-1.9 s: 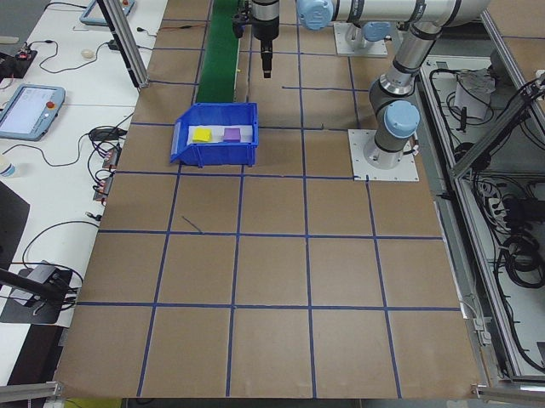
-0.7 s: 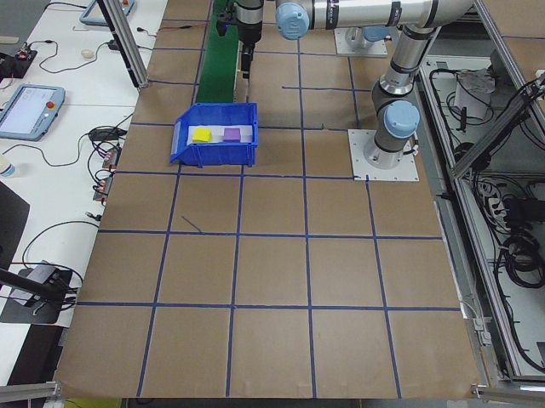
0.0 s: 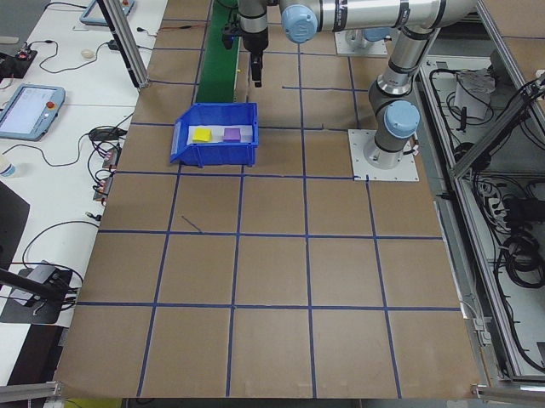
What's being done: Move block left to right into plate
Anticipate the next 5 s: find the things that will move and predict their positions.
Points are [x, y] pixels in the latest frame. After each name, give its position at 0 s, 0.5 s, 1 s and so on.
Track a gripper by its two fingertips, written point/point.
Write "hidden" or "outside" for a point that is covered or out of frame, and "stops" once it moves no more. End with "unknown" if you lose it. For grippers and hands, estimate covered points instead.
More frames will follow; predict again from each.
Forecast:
purple block: [232, 135] [232, 135] [232, 135] [232, 135] [232, 135] [232, 135] [232, 135] [230, 133] [226, 129] [221, 125] [215, 99]
robot's left gripper: [258, 85]/[259, 68] [243, 94]/[245, 77] [253, 100]/[255, 83] [247, 105]/[249, 88] [236, 116]/[238, 99] [232, 127]/[234, 110] [230, 130]/[232, 113] [228, 137]/[230, 122] [237, 139]/[237, 137] [226, 126]/[226, 124] [219, 90]/[219, 88]

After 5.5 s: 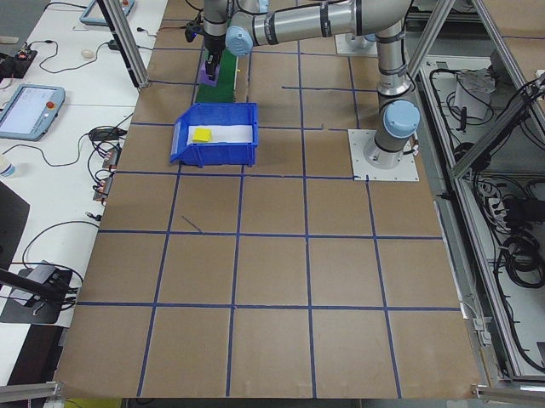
purple block: [209, 75] [210, 81] [212, 86] [213, 87] [213, 83] [214, 78] hidden hidden hidden hidden hidden
yellow block: [202, 136] [202, 136] [202, 136] [202, 136] [202, 136] [202, 136] [202, 134] [202, 132] [203, 129] [206, 113] [210, 97]
robot's left gripper: [214, 76]/[215, 74] [212, 85]/[215, 78] [214, 93]/[220, 79] [208, 83]/[215, 70] [195, 97]/[201, 81] [193, 126]/[198, 110] [200, 140]/[205, 124] [200, 141]/[202, 136] [200, 129]/[201, 124] [211, 98]/[212, 92] [216, 83]/[217, 76]
robot's right gripper: outside outside outside outside outside [252, 5]/outside [232, 21]/[236, 12] [217, 27]/[223, 20] [220, 35]/[228, 29] stops

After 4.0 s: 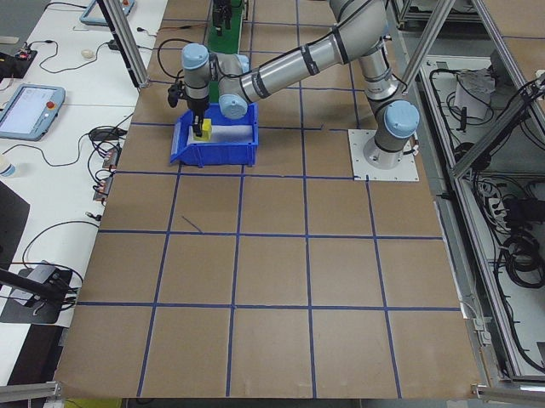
yellow block: [203, 130] [206, 114] [209, 99] [213, 83] [213, 83] [213, 83] [213, 80] [214, 74] [215, 69] [216, 65] [217, 60]
robot's left gripper: [199, 132]/[200, 127] [211, 100]/[211, 95] [216, 83]/[217, 77] [210, 87]/[213, 78] [210, 95]/[212, 81] [209, 87]/[211, 71] [223, 87]/[224, 71] [245, 81]/[244, 64] [253, 71]/[253, 54] stops
robot's right gripper: [220, 34]/[228, 29] [221, 37]/[229, 31] [221, 37]/[229, 32] [218, 39]/[224, 34] [218, 44]/[221, 40] [218, 35]/[220, 31] outside outside outside outside outside

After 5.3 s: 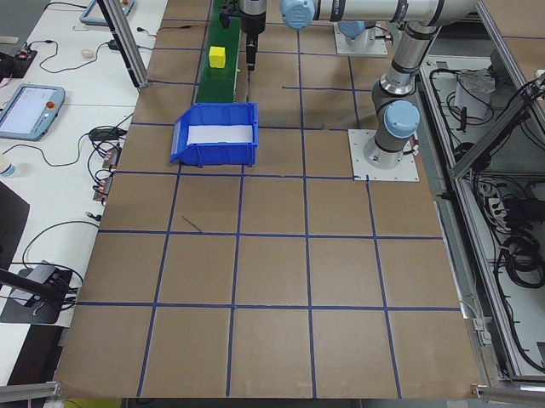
yellow block: [217, 57] [218, 52] [219, 47] [219, 43] [220, 39] [220, 35] hidden hidden hidden hidden hidden
robot's right gripper: outside [230, 10]/[232, 2] [222, 20]/[226, 14] [219, 24]/[223, 19] [219, 27]/[223, 22] [221, 30]/[223, 27] [224, 31]/[224, 30] outside outside outside outside

